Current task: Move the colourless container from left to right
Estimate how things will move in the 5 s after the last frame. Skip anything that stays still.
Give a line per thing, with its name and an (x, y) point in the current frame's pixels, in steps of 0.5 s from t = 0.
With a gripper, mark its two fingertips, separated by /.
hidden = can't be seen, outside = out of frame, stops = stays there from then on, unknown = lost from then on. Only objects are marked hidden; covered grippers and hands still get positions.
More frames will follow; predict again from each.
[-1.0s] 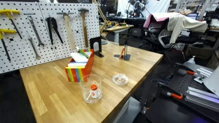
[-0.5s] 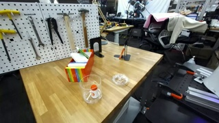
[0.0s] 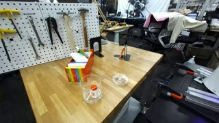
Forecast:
gripper: outside outside (125, 15)/(122, 14) (125, 16)/(122, 15) (119, 29)/(116, 32) (113, 38)/(110, 43) (113, 38)/(109, 43) (104, 50)/(99, 56) (98, 63)/(94, 72) (95, 74)/(91, 83) (93, 76)/(91, 81)

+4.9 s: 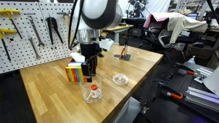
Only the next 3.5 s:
clear plastic container: (91, 89) (90, 86) (89, 84) (100, 60) (117, 50) (127, 57) (128, 64) (128, 66)
small white bottle with orange cap: (95, 91) (93, 89) (92, 86) (102, 62) (119, 53) (128, 61) (127, 67) (125, 68)
gripper: (93, 75)/(90, 81) (93, 79)/(92, 81) (93, 77)/(93, 77) (104, 55)/(104, 55) (122, 47)/(122, 47) (133, 54)/(133, 54) (134, 58)/(133, 58) (134, 59)/(132, 60)

